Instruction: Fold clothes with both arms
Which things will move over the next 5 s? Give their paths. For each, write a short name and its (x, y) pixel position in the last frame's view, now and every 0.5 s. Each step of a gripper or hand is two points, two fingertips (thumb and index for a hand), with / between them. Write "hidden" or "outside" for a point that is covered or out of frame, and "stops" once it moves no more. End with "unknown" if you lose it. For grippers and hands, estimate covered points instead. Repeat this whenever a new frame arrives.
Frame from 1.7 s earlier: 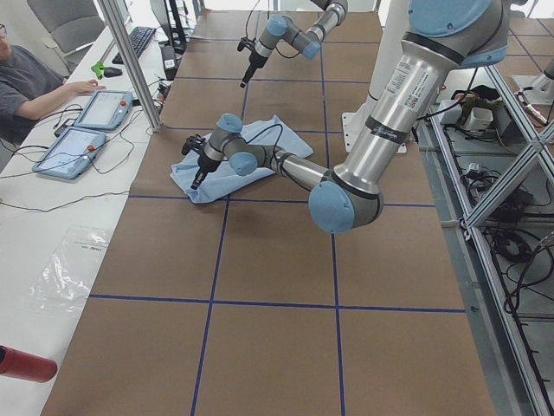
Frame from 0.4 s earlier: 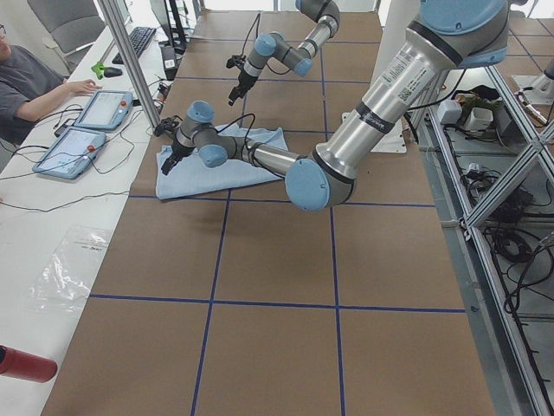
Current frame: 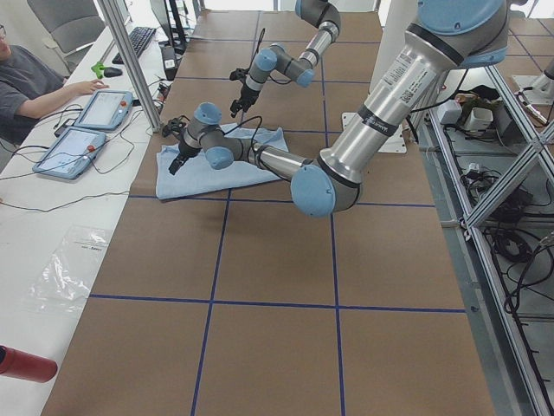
light blue shirt: (221, 163) (221, 163) (221, 163) (221, 163) (223, 160) (233, 148) (240, 139) stops
robot's left gripper: (173, 173)/(186, 160) (176, 175)/(188, 162) (176, 176)/(189, 162) (177, 176)/(189, 162) (177, 175)/(190, 162) (178, 174)/(190, 161) (178, 174)/(191, 161) (183, 177)/(196, 163) stops
robot's right gripper: (233, 118)/(244, 113) (232, 123)/(241, 119) (228, 128)/(236, 125) (230, 128)/(235, 126) (234, 123)/(235, 123) (252, 106)/(252, 106) (254, 106)/(258, 103) (254, 113)/(261, 103) (272, 125)/(273, 111) (286, 129)/(282, 114) (291, 131)/(287, 116)

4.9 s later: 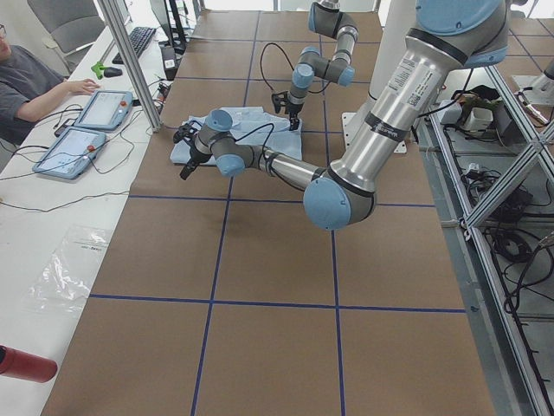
person's hand: (91, 80)/(100, 87) (92, 80)/(101, 87) (94, 81)/(104, 87) (99, 82)/(110, 87) (102, 82)/(114, 87) (99, 82)/(110, 87) stops
robot's left gripper: (184, 178)/(196, 164) (184, 178)/(196, 165) (185, 178)/(197, 165) (185, 178)/(198, 165) (187, 176)/(199, 161) (226, 161)/(234, 144) (274, 155)/(277, 136) (290, 164)/(291, 146) (292, 166)/(293, 154) (294, 166)/(295, 158) (297, 167)/(297, 158)
robot's right gripper: (291, 131)/(287, 116) (290, 130)/(286, 115) (284, 123)/(280, 107) (289, 105)/(285, 90) (286, 97)/(283, 83) (281, 95)/(282, 86) (279, 94)/(284, 88) stops

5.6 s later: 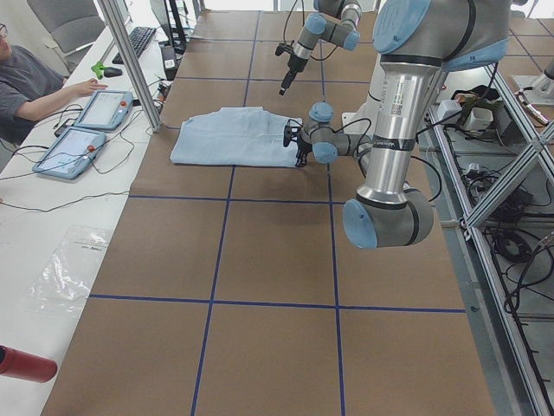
person's hand: (96, 80)/(107, 86) (94, 80)/(103, 87) (92, 80)/(100, 88) (90, 80)/(96, 88) (90, 80)/(97, 88) (91, 81)/(98, 87) (91, 81)/(99, 86) stops
robot's left gripper: (297, 166)/(297, 158) (297, 168)/(298, 159) (297, 166)/(298, 160) (297, 162)/(297, 162) (297, 160)/(297, 160) (297, 159)/(297, 159) (297, 159)/(297, 159) (297, 159)/(297, 159) (297, 159)/(297, 159) (297, 159)/(297, 158) (299, 148)/(299, 147)
robot's right gripper: (281, 96)/(286, 90) (282, 97)/(287, 90) (282, 97)/(287, 91) (286, 100)/(292, 95) (295, 113)/(304, 109) (296, 124)/(305, 120) (295, 130)/(305, 126) (294, 133)/(304, 129) (293, 133)/(301, 130) (295, 131)/(295, 131) (294, 122)/(294, 122)

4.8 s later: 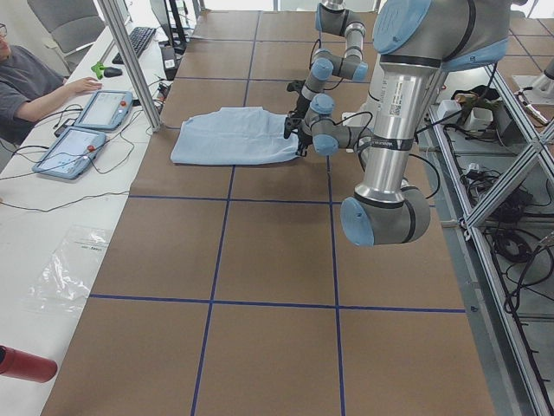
light blue shirt: (239, 138) (258, 134) (277, 130) (280, 130) (275, 132) (271, 134) (268, 135) (264, 136) stops
robot's left gripper: (298, 154)/(298, 154) (305, 138)/(305, 138) (338, 116)/(338, 116) (342, 112)/(342, 112) (318, 115)/(318, 114) (275, 123)/(275, 123) (248, 135)/(248, 135) (238, 146)/(238, 146) (232, 149)/(232, 147) (234, 150)/(241, 136) (248, 149)/(257, 135)
robot's right gripper: (293, 129)/(293, 129) (302, 111)/(302, 111) (324, 91)/(324, 91) (317, 88)/(317, 88) (294, 94)/(294, 94) (269, 102)/(269, 102) (252, 115)/(252, 115) (243, 119)/(244, 119) (233, 117)/(239, 114) (228, 111)/(239, 104) (234, 78)/(240, 68)

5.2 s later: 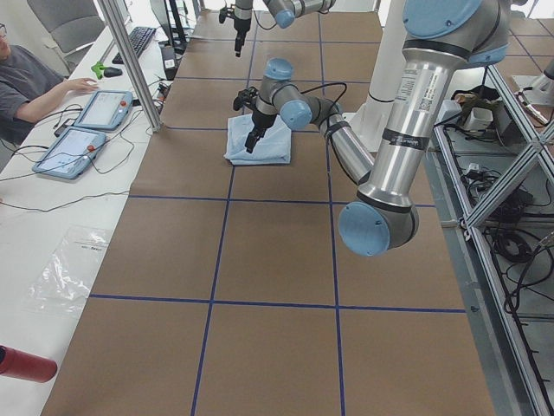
person's hand: (91, 80)/(100, 86) (88, 81)/(96, 86) (87, 81)/(94, 87) (91, 81)/(99, 86) (95, 81)/(104, 86) (104, 79)/(111, 86) (100, 80)/(106, 86) (92, 80)/(98, 86) (85, 81)/(90, 87) (89, 81)/(95, 86) (94, 80)/(101, 86)
robot's left gripper: (248, 153)/(260, 139) (236, 196)/(252, 179) (241, 250)/(252, 226) (268, 277)/(277, 248) (272, 279)/(281, 249) (272, 279)/(280, 249) (274, 283)/(281, 253) stops
robot's right gripper: (239, 57)/(242, 46) (257, 14)/(255, 5) (284, 9)/(283, 1) (290, 9)/(289, 2) stops

